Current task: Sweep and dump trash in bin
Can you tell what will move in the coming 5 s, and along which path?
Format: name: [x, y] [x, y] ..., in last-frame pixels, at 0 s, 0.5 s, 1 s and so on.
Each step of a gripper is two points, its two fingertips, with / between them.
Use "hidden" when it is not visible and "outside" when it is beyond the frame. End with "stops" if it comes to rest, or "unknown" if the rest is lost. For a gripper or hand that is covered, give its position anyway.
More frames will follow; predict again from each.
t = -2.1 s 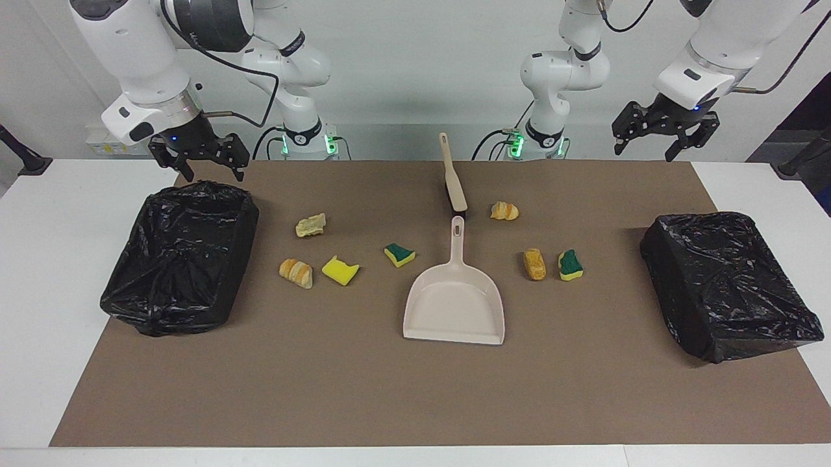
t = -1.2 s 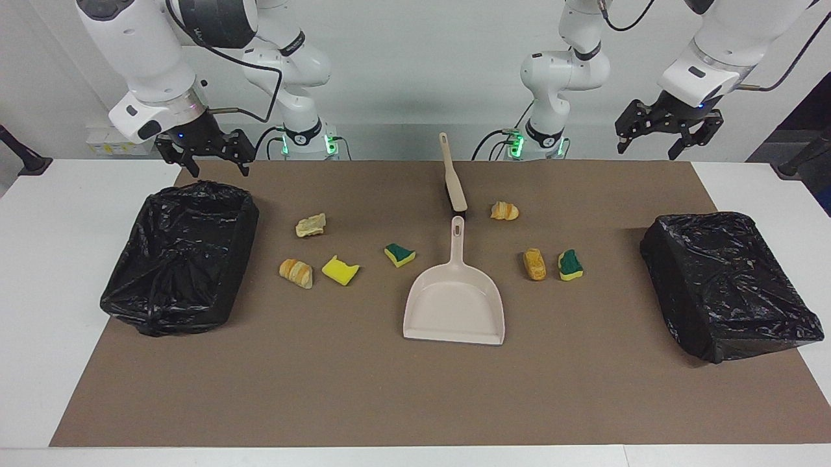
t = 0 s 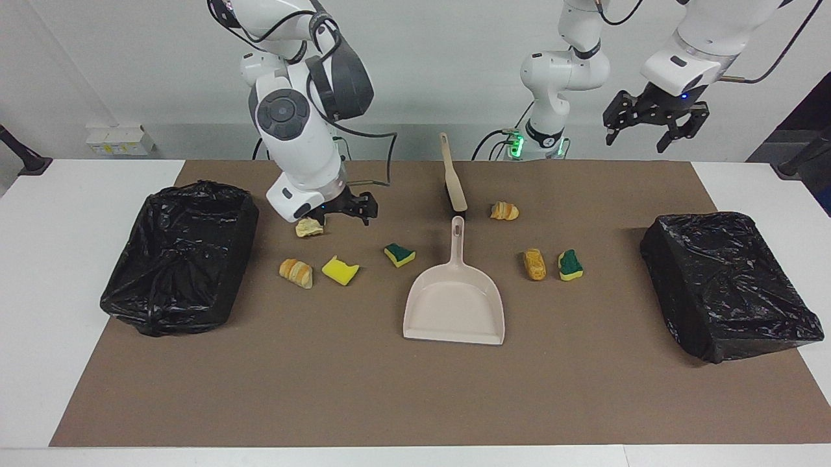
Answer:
beige dustpan: [454, 298] [454, 298] [454, 298] [452, 299] [445, 300] [444, 303] [422, 292] [413, 266] [416, 247] [421, 234] [425, 230]
beige hand brush: [453, 179] [453, 179] hidden hidden hidden hidden [499, 209] [578, 239] [602, 256] [578, 257] [537, 248]
golden bread loaf: [534, 263] [534, 263] [534, 263] [534, 263] [534, 263] [534, 263] [534, 263] [534, 263] [534, 263] [534, 263] [502, 261]
green and yellow sponge piece: [570, 265] [570, 265] [570, 265] [570, 265] [570, 265] [570, 265] [570, 265] [570, 265] [566, 263] [557, 261] [518, 253]
robot's left gripper: [613, 142]/[661, 148] [517, 137]/[556, 143] [455, 152]/[488, 157] [434, 154]/[463, 158] [433, 157]/[457, 158] [444, 163]/[452, 164] [481, 179]/[490, 180] [567, 208]/[577, 208] [597, 227]/[607, 226] [570, 222]/[579, 223] [527, 215]/[536, 215]
robot's right gripper: [324, 222]/[364, 222] [390, 228]/[428, 234] [442, 244]/[477, 251] [443, 243]/[471, 248] [446, 246]/[458, 248] [425, 245]/[438, 244] [374, 241]/[385, 235] [358, 233]/[365, 223] [366, 229]/[370, 219] [373, 225]/[373, 215] [377, 224]/[377, 214]

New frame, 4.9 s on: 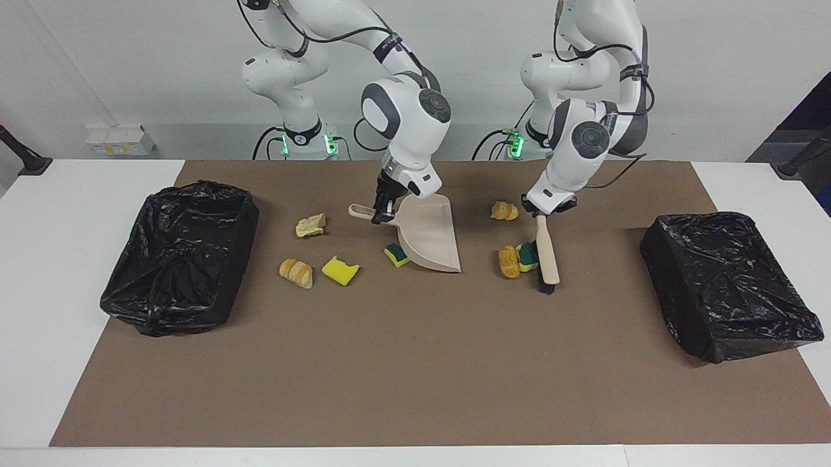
beige hand brush: [545, 250] [486, 233] [460, 205] [513, 193] [533, 197] [501, 202] [483, 200] [459, 205] [458, 211] [480, 213] [502, 209]
small striped croissant: [504, 210] [504, 210] [504, 210] [504, 210] [501, 211] [484, 213] [472, 213] [451, 217] [445, 216] [446, 217] [439, 220]
golden bread loaf: [509, 262] [461, 256] [441, 253] [442, 250] [448, 241] [448, 238] [446, 237] [444, 237] [443, 237] [442, 240] [433, 246]
green and yellow sponge piece: [527, 256] [467, 240] [438, 227] [437, 224] [441, 215] [441, 213] [439, 213] [432, 212] [425, 209] [424, 212] [417, 216]
robot's left gripper: [534, 216]/[543, 216] [480, 203]/[489, 203] [455, 175]/[464, 176] [499, 161]/[508, 160] [508, 173]/[515, 169] [477, 177]/[485, 175] [464, 176]/[472, 174] [440, 176]/[448, 176] [436, 176]/[445, 176] [478, 188]/[488, 188] [490, 175]/[500, 175]

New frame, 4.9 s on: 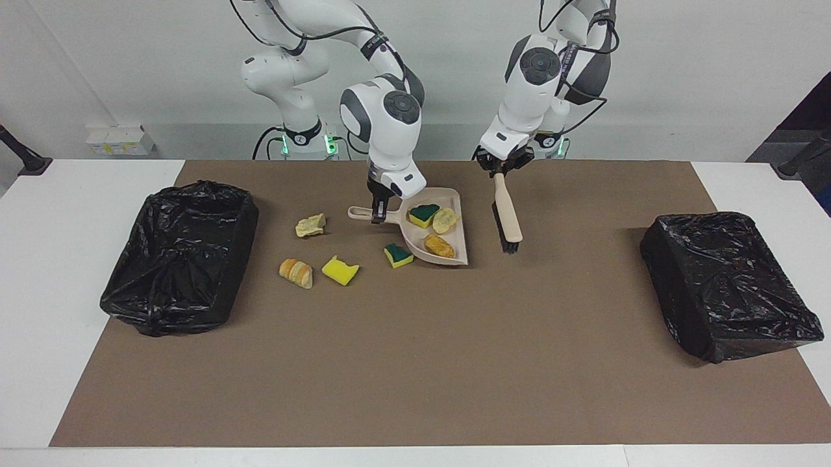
beige dustpan: [427, 224] [392, 229] [338, 228] [235, 227] [159, 222] [148, 225] [121, 202] [138, 201] [216, 234] [297, 276] [366, 291]
beige hand brush: [505, 211] [481, 196] [466, 184] stops
small striped croissant: [444, 219] [410, 224] [361, 223] [257, 223] [184, 221] [208, 237] [220, 230] [221, 224] hidden [221, 224] [221, 224]
golden bread loaf: [439, 245] [399, 253] [342, 254] [230, 254] [152, 250] [172, 263] [188, 272] stops
green and yellow sponge piece: [422, 215] [389, 218] [338, 215] [236, 213] [164, 207] [183, 225] [198, 228] [200, 227] hidden [200, 227] [200, 227]
robot's left gripper: [492, 177]/[501, 176] [471, 168]/[480, 167] [455, 160]/[464, 159] [454, 159]/[463, 159] [449, 162]/[475, 162] [477, 181]/[511, 183] [579, 203]/[621, 209] [622, 173]/[670, 179] [623, 163]/[671, 169] stops
robot's right gripper: [376, 223]/[376, 214] [333, 222]/[336, 212] [270, 220]/[275, 208] [161, 216]/[169, 205] [74, 197]/[83, 186] [74, 204]/[82, 193] [29, 172]/[37, 159] [51, 174]/[59, 162] [138, 213]/[146, 202] [237, 238]/[248, 230] [332, 235]/[344, 232]

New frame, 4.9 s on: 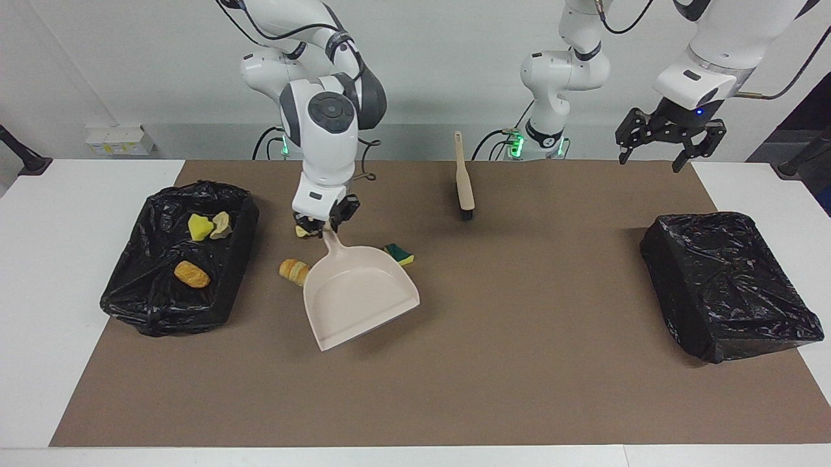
beige dustpan: [355, 291] [430, 296] [463, 309] [466, 308] stops
robot's left gripper: [626, 161]/[675, 167] [627, 158]/[677, 165] [628, 156]/[678, 163] [627, 159]/[677, 166] [612, 164]/[661, 173] [559, 177]/[603, 189] [495, 199]/[535, 209] [445, 226]/[480, 234] [439, 234]/[473, 242] [440, 241]/[473, 249] [459, 252]/[472, 255]
robot's right gripper: [319, 236]/[331, 232] [404, 240]/[416, 238] [450, 255]/[462, 255] [457, 254]/[469, 254] [456, 253]/[470, 253] [430, 251]/[468, 250] [360, 251]/[401, 249] [273, 248]/[316, 242] [216, 239]/[264, 234] [214, 217]/[262, 212] [217, 218]/[265, 213]

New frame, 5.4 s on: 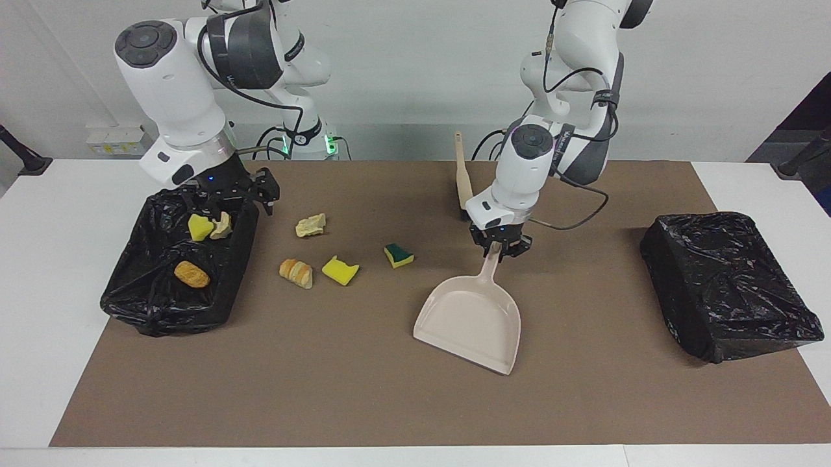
beige dustpan: [471, 318] [500, 313] [527, 304] [535, 295] [526, 286] [512, 283] [491, 282] [463, 268] [447, 258] [441, 255] [440, 254]
beige hand brush: [464, 180] [464, 180] [464, 180] [464, 180] [464, 180] [465, 179] [451, 192] [385, 222] [298, 253] [285, 267] [327, 265]
yellow sponge piece: [340, 270] [340, 270] [340, 270] [340, 270] [340, 270] [340, 270] [340, 270] [340, 270] [340, 270] [340, 270] [365, 272]
striped bread roll: [296, 272] [296, 272] [296, 272] [296, 272] [296, 272] [296, 272] [296, 272] [296, 272] [296, 272] [299, 273] [335, 267]
robot's left gripper: [486, 256]/[499, 261] [548, 260]/[559, 269] [594, 268]/[602, 279] [598, 266]/[604, 278] [584, 261]/[588, 273] [571, 258]/[575, 270] [548, 255]/[552, 266] [518, 242]/[522, 253] [500, 228]/[504, 238] [492, 226]/[497, 235] [492, 226]/[497, 235]
robot's right gripper: [222, 218]/[269, 213] [300, 214]/[340, 205] [376, 195]/[412, 190] [433, 167]/[465, 167] [447, 166]/[474, 166] [457, 163]/[465, 163] [450, 168]/[458, 169] [388, 194]/[397, 196] [302, 224]/[312, 226] [281, 238]/[290, 239] [317, 235]/[326, 235]

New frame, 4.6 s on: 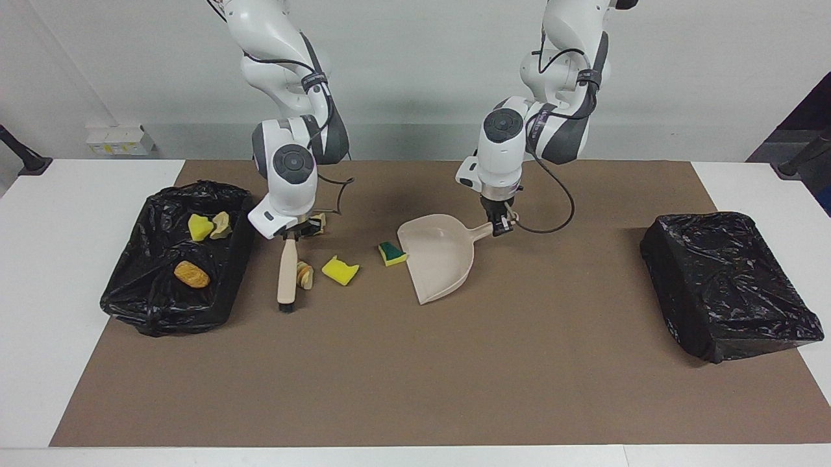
beige dustpan: [440, 254] [440, 254] [440, 254] [442, 254] [444, 254] [444, 253] [442, 250] [439, 246] [440, 246] [443, 246] [459, 249]
beige hand brush: [288, 270] [340, 263] [394, 251] [416, 242] [340, 236] [293, 222] [302, 215] [339, 225] [391, 227] [399, 227] [382, 224]
green and yellow sponge piece: [392, 253] [391, 253] [432, 248] [460, 249] [462, 249] [462, 248] [460, 246] [457, 243] [458, 245] [461, 248] [475, 253]
yellow sponge piece: [340, 270] [374, 273] [425, 272] [452, 271] [453, 272] [454, 270] [452, 268] [447, 265] [446, 266] [446, 267] [459, 270]
striped bread roll: [300, 274] [347, 265] [409, 253] [439, 246] [439, 246] [439, 245] [437, 243] [437, 239] [444, 236] [449, 236] [464, 238]
pale pastry piece: [310, 226] [310, 226] [310, 226] [310, 226] [310, 226] [310, 226] [318, 223] [358, 233] [410, 232] [430, 231] [443, 232]
robot's left gripper: [492, 226]/[497, 235] [492, 226]/[497, 235] [492, 226]/[497, 235] [494, 227]/[499, 236] [496, 228]/[501, 237] [497, 226]/[502, 236] [495, 225]/[499, 234] [492, 221]/[496, 231] [492, 221]/[496, 231] [495, 223]/[499, 232] [508, 231]/[511, 241]
robot's right gripper: [286, 238]/[296, 239] [330, 234]/[340, 233] [386, 224]/[394, 221] [407, 216]/[415, 212] [334, 205]/[343, 204] [298, 192]/[307, 193] [305, 182]/[313, 185] [340, 209]/[348, 211] [391, 208]/[400, 207] [400, 197]/[408, 195] [373, 197]/[382, 196]

